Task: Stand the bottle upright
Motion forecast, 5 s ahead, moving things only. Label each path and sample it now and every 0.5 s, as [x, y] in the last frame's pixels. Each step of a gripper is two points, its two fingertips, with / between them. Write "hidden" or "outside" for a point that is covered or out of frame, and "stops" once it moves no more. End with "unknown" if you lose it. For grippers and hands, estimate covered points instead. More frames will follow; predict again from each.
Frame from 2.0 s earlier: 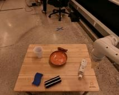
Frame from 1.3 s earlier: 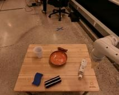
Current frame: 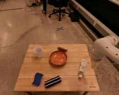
robot's right gripper: [92, 67]/[89, 56] [91, 67]/[86, 57] [88, 66]/[80, 58] [88, 67]/[79, 60] [88, 69]/[78, 63] [87, 70]/[78, 65] [87, 71]/[78, 66] [85, 71]/[77, 67] [82, 70]/[80, 68] [83, 68]/[81, 68] [82, 69]/[80, 67]

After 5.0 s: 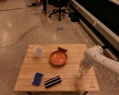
white plastic bottle: [83, 68] [81, 68] [81, 67] [81, 67] [81, 66] [80, 66] [80, 65] [80, 65] [78, 64] [78, 64] [78, 65]
robot's right gripper: [82, 69]/[80, 67] [80, 68]/[79, 67] [79, 68]/[78, 66] [79, 67]/[78, 66] [80, 65]/[79, 63] [80, 65]/[80, 63] [79, 65]/[79, 63] [79, 65]/[79, 63] [78, 63]/[78, 61] stops

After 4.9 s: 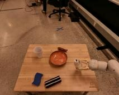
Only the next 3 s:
white plastic bottle: [78, 65] [78, 65] [79, 65] [81, 65] [82, 65] stops
robot's right gripper: [78, 63]/[78, 61] [79, 63]/[79, 61] [79, 64]/[80, 60] [80, 68]/[82, 57] [80, 69]/[84, 58] [81, 70]/[84, 58] [81, 70]/[84, 58]

